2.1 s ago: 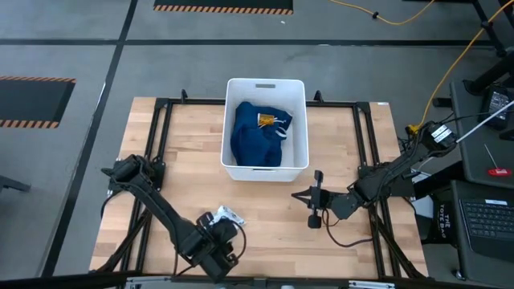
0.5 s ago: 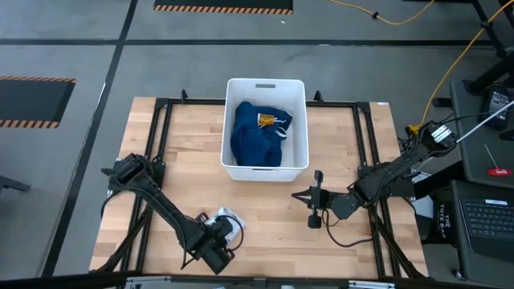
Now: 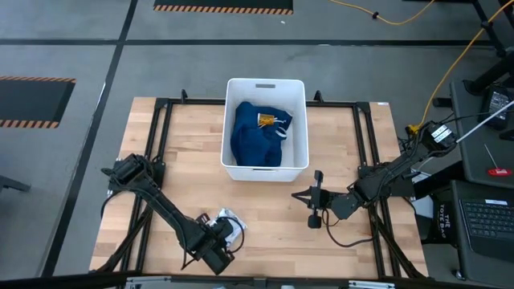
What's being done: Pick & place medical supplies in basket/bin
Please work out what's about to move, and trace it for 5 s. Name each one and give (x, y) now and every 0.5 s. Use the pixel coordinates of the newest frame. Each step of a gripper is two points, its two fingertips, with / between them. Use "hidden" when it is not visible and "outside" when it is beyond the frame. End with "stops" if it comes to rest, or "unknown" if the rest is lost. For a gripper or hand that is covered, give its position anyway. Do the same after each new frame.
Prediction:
white patterned packet: (222, 229) (223, 233) (225, 234) (225, 234) (228, 238) (230, 241) (231, 246) (234, 256) (233, 251) stops
robot's left gripper: (221, 240)/(222, 241) (226, 243)/(229, 248) (226, 245)/(228, 251) (225, 247)/(227, 252) (227, 251)/(228, 251) (227, 256)/(228, 259) (228, 262)/(229, 262) (230, 271)/(230, 271) (229, 258)/(229, 258) (227, 243)/(227, 243) (218, 250)/(218, 250)

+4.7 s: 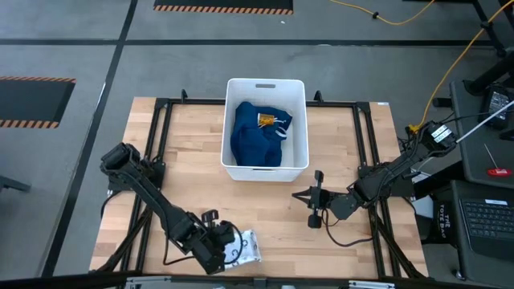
white patterned packet: (233, 250) (233, 250) (233, 250) (233, 250) (233, 250) (234, 250) (236, 247) (234, 238) (234, 230) (236, 216) (240, 207)
robot's left gripper: (226, 244)/(226, 244) (210, 261)/(210, 261) (205, 279)/(205, 279) (209, 274)/(210, 278) (207, 270)/(210, 281) (212, 265)/(214, 275) (222, 264)/(224, 272) (226, 262)/(226, 262) (232, 253)/(232, 253) (238, 237)/(238, 237) (240, 228)/(240, 228)

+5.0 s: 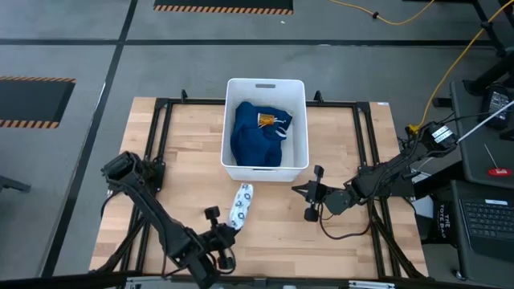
white patterned packet: (240, 207) (239, 206) (242, 193) (248, 173) (258, 146) (267, 120) (274, 131) (281, 142) (284, 147) stops
amber pill bottle: (266, 120) (266, 120) (266, 120) (266, 120) hidden hidden hidden (267, 108) stops
robot's left gripper: (240, 228)/(240, 228) (236, 229)/(236, 229) (234, 217)/(234, 217) (237, 190)/(237, 190) (252, 149)/(252, 150) (267, 128)/(267, 128) (279, 146)/(279, 146) (283, 150)/(283, 151) (279, 142)/(279, 149) (264, 136)/(264, 137) (256, 155)/(256, 155)
robot's right gripper: (292, 189)/(292, 188) (292, 189)/(292, 188) (292, 189)/(292, 188) (291, 187)/(291, 186) (289, 175)/(289, 174) (289, 171)/(289, 171) (289, 174)/(289, 174) stops

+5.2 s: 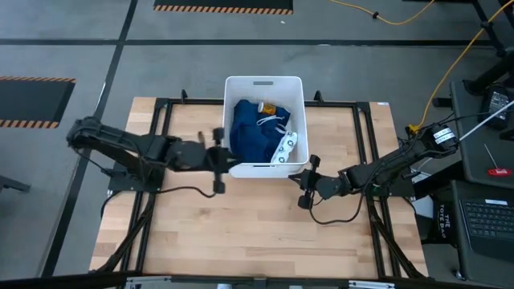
robot's left gripper: (248, 159)/(248, 159) (211, 152)/(211, 152) (198, 150)/(198, 150) (200, 144)/(200, 144) (200, 138)/(200, 138) stops
robot's right gripper: (289, 177)/(289, 177) (289, 178)/(289, 177) (287, 177)/(287, 176) (292, 184)/(292, 183) (307, 183)/(307, 182) (320, 189)/(320, 189) (323, 203)/(323, 202) (323, 203)/(322, 202) (324, 197)/(323, 196) (333, 199)/(332, 198) (332, 199)/(332, 198)

